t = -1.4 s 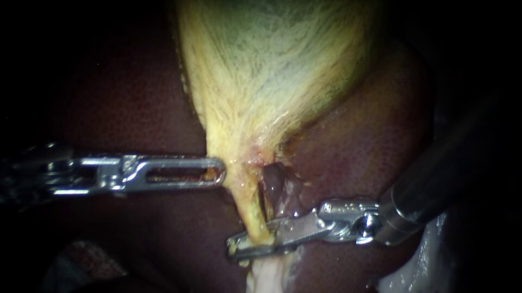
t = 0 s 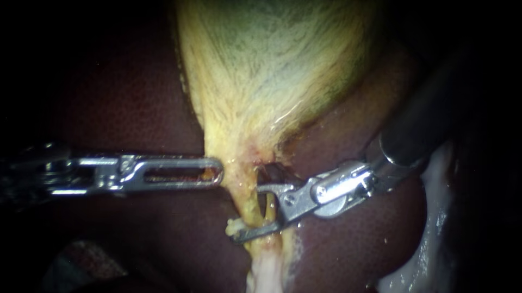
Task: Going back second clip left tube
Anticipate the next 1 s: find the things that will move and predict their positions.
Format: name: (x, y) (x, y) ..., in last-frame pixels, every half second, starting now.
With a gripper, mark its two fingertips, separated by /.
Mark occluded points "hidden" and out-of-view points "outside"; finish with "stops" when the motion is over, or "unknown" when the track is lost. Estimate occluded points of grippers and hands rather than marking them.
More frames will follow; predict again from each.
right gripper: (241, 191)/(234, 238) (266, 195)/(268, 243) (296, 181)/(302, 231)

